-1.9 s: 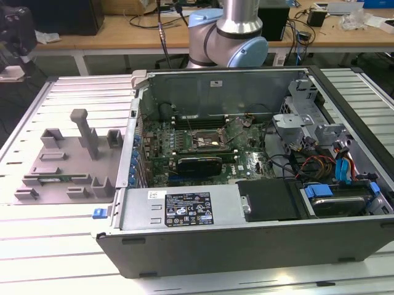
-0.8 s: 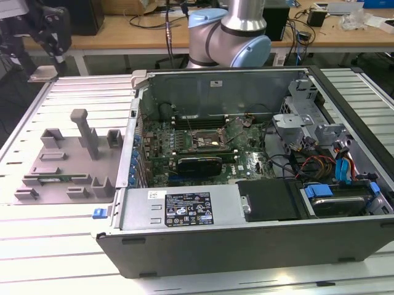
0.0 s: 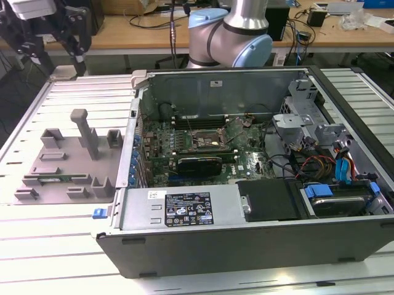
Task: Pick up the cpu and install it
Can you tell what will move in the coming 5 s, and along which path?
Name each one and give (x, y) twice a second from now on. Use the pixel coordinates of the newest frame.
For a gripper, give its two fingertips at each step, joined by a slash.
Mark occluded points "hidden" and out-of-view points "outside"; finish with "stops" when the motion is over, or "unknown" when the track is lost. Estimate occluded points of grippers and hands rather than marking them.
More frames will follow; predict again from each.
square silver CPU: (63, 73) (77, 73) (89, 73) (98, 73) (116, 73) (130, 72) (142, 72) (153, 72) (165, 72) (173, 72) (180, 74)
gripper: (84, 73)/(58, 73) (99, 73)/(73, 73) (109, 73)/(83, 73) (120, 73)/(94, 73) (135, 73)/(109, 74) (146, 74)/(120, 74) (158, 74)/(132, 74) (169, 74)/(143, 74) (184, 74)/(158, 74) (191, 74)/(165, 74) (195, 77)/(170, 77)

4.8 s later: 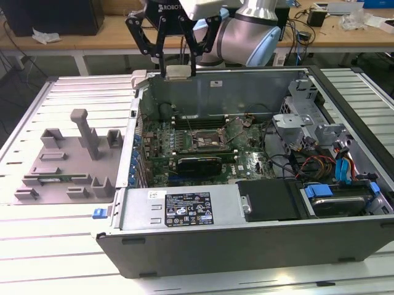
square silver CPU: (178, 73) (183, 77) (187, 82) (192, 87) (197, 90) (201, 94) (206, 98) (207, 103) (207, 107) (207, 110) (206, 114)
gripper: (193, 75)/(167, 75) (199, 80)/(174, 81) (203, 86)/(179, 86) (207, 90)/(183, 90) (211, 92)/(187, 92) (216, 96)/(192, 96) (219, 101)/(196, 101) (220, 105)/(197, 106) (219, 111)/(197, 111) (218, 113)/(197, 114) (217, 116)/(197, 117)

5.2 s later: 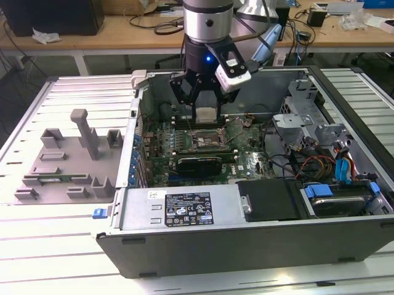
square silver CPU: (206, 116) (206, 117) (207, 119) (207, 121) (207, 123) stops
gripper: (217, 117)/(196, 117) (217, 120)/(196, 120) (217, 122)/(197, 122) (217, 123)/(198, 124) (217, 125)/(198, 126) (218, 125)/(199, 126) stops

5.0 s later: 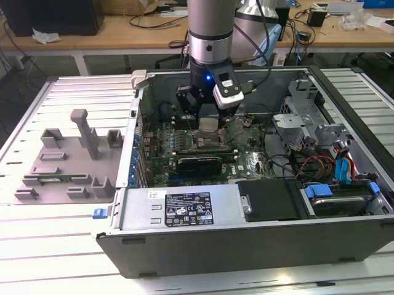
gripper: (219, 128)/(200, 126) (219, 129)/(200, 126) (219, 130)/(201, 125) (219, 131)/(202, 125) (218, 132)/(203, 124) (218, 132)/(203, 124) (218, 133)/(204, 124) (217, 134)/(205, 124) (216, 135)/(205, 124) stops

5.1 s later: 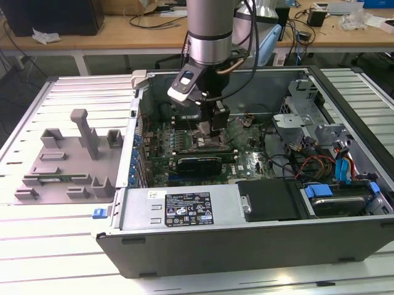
square silver CPU: (207, 128) (208, 128) (208, 128) (209, 129) (209, 130) (210, 130) (210, 131) (210, 132) (210, 134) (210, 136) (209, 137)
gripper: (214, 136)/(208, 124) (213, 137)/(208, 124) (212, 137)/(209, 125) (212, 138)/(209, 125) (213, 141)/(210, 128) (214, 142)/(211, 130) (213, 141)/(211, 129) (213, 141)/(211, 129) (212, 144)/(210, 132) stops

